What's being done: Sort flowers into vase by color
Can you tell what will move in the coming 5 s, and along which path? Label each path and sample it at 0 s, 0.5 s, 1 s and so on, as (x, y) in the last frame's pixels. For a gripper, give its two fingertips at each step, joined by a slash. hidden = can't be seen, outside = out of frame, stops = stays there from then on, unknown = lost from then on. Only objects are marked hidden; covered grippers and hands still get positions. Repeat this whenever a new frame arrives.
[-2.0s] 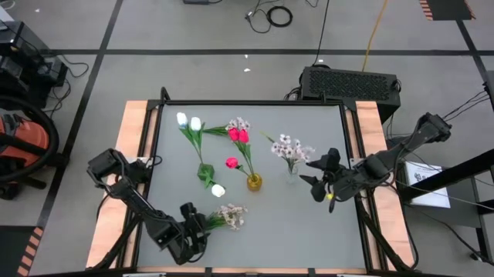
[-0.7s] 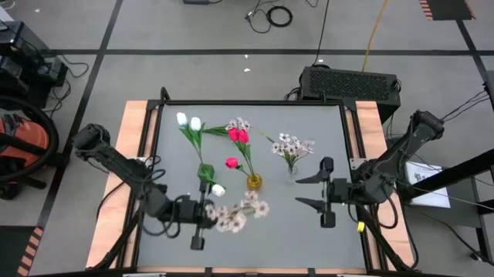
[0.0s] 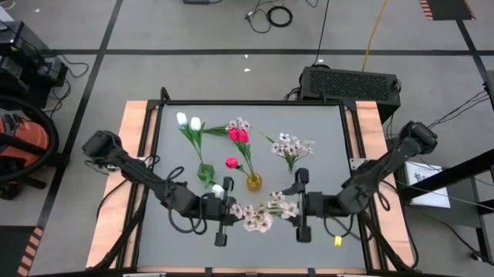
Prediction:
pale pink blossom sprig: (262, 213) (266, 214) (267, 212) (290, 191) (313, 171) (331, 154) (325, 153) (319, 152) (314, 151) (310, 150) (306, 150)
robot's left gripper: (256, 213)/(256, 215) (258, 214)/(258, 216) (260, 209)/(260, 218) (216, 178)/(225, 198) (204, 169)/(216, 187) (204, 169)/(216, 187) (204, 169)/(216, 187) (204, 169)/(216, 187) (204, 169)/(216, 187) (195, 157)/(205, 173) (196, 158)/(205, 173)
robot's right gripper: (271, 210)/(271, 194) (255, 222)/(256, 205) (255, 210)/(255, 209) (301, 195)/(301, 195) (316, 160)/(317, 159) (322, 151)/(322, 151) (323, 147)/(323, 147) (313, 151)/(313, 151) (306, 150)/(309, 148) (307, 159)/(317, 149) (309, 157)/(310, 155)

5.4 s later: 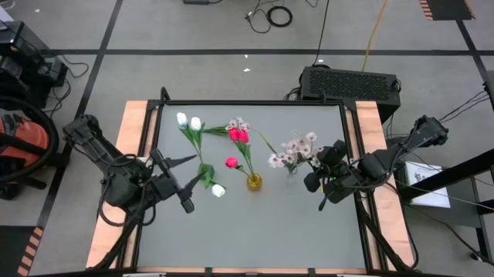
pale pink blossom sprig: (303, 149) (310, 155) (315, 158) (316, 161) (323, 161) stops
robot's left gripper: (198, 156)/(207, 171) (181, 132)/(191, 147) (180, 120)/(188, 133) (175, 94)/(186, 106) (179, 73)/(189, 82) (198, 79)/(202, 86) (208, 97)/(209, 100) (211, 121)/(212, 127) (214, 124)/(215, 134) stops
robot's right gripper: (305, 157)/(306, 156) (309, 164)/(316, 154) (315, 171)/(321, 156) (327, 150)/(332, 133) (319, 158)/(325, 139) (311, 167)/(317, 148) (308, 170)/(315, 150) stops

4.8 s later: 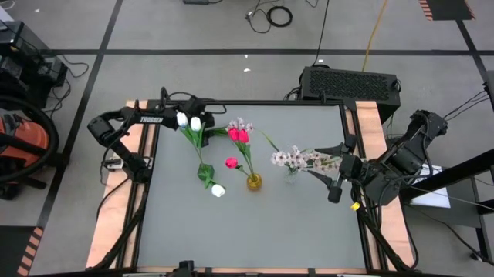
pale pink blossom bunch with leaves: (228, 129) (228, 123) (200, 91) (149, 61) (106, 88) (155, 76) (235, 142) (259, 210) (272, 235) (279, 228) (284, 222)
robot's left gripper: (212, 126)/(213, 135) (212, 130)/(212, 131) (205, 102)/(205, 102) (149, 77)/(149, 78) (122, 113)/(122, 113) (173, 93)/(172, 93) (236, 147)/(235, 147) (252, 215)/(252, 215) (260, 215)/(260, 217) (257, 219)/(256, 221) (264, 210)/(264, 212)
robot's right gripper: (308, 170)/(315, 151) (308, 170)/(315, 151) (308, 170)/(315, 151) (299, 177)/(306, 156) (281, 192)/(289, 169) (279, 191)/(287, 169) (284, 191)/(293, 169) (271, 217)/(273, 191) (268, 226)/(268, 201) (266, 229)/(265, 206) (260, 219)/(259, 203)

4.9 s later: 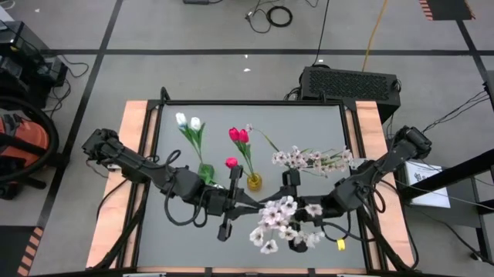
pale pink blossom bunch with leaves: (284, 222) (286, 222) (307, 235) (307, 218) (307, 202) (315, 201) (332, 193) (329, 179) (335, 214) (340, 236) (337, 209)
robot's left gripper: (264, 211)/(263, 213) (265, 208)/(263, 215) (254, 205)/(251, 224) (237, 212)/(233, 230) (232, 218)/(228, 237) stops
robot's right gripper: (261, 222)/(259, 203) (262, 215)/(262, 214) (283, 227)/(283, 227) (300, 227)/(300, 227) (295, 200)/(296, 200) (310, 196)/(310, 196) (322, 186)/(322, 185) (314, 174)/(314, 174) (309, 219)/(309, 219) (321, 224)/(321, 224) (322, 197)/(322, 197)

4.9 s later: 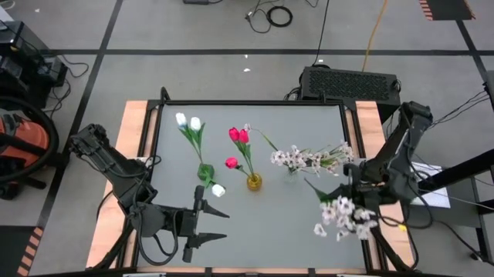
pale pink blossom sprig: (324, 159) (324, 158) (324, 157) (324, 155) (324, 152) (325, 149) stops
pale pink blossom bunch with leaves: (340, 212) (326, 201) (316, 196) (307, 191) (303, 183) (303, 173) (302, 167) (302, 166) (301, 165) (301, 168) (300, 171)
pale pink blossom sprig with long shoot: (286, 155) (286, 155) (285, 155) (285, 155) (285, 152) (286, 146) (287, 143) (288, 142) (289, 142) (287, 144) (285, 146)
robot's right gripper: (323, 203)/(323, 202) (310, 190)/(310, 190) (300, 187)/(300, 187) (296, 183)/(296, 183) (294, 179)/(294, 179) (295, 175)/(295, 175) (294, 168)/(294, 168) (294, 168)/(294, 168) (293, 169)/(295, 163) (294, 174)/(296, 163) (295, 185)/(298, 166)

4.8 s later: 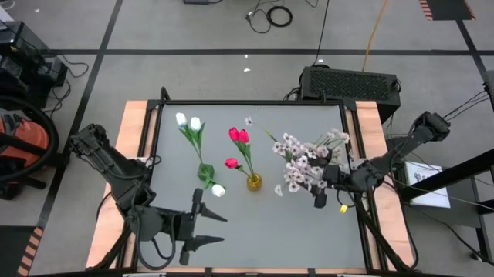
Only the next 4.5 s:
robot's left gripper: (228, 221)/(224, 239) (227, 223)/(223, 241) (227, 223)/(223, 241) (221, 221)/(217, 240) stops
robot's right gripper: (295, 181)/(297, 165) (300, 192)/(302, 169) (313, 198)/(313, 175) (336, 204)/(330, 180) (342, 203)/(341, 199) (320, 195)/(320, 195) (305, 192)/(305, 192) (300, 185)/(300, 185) (301, 179)/(301, 179) (307, 176)/(307, 176)

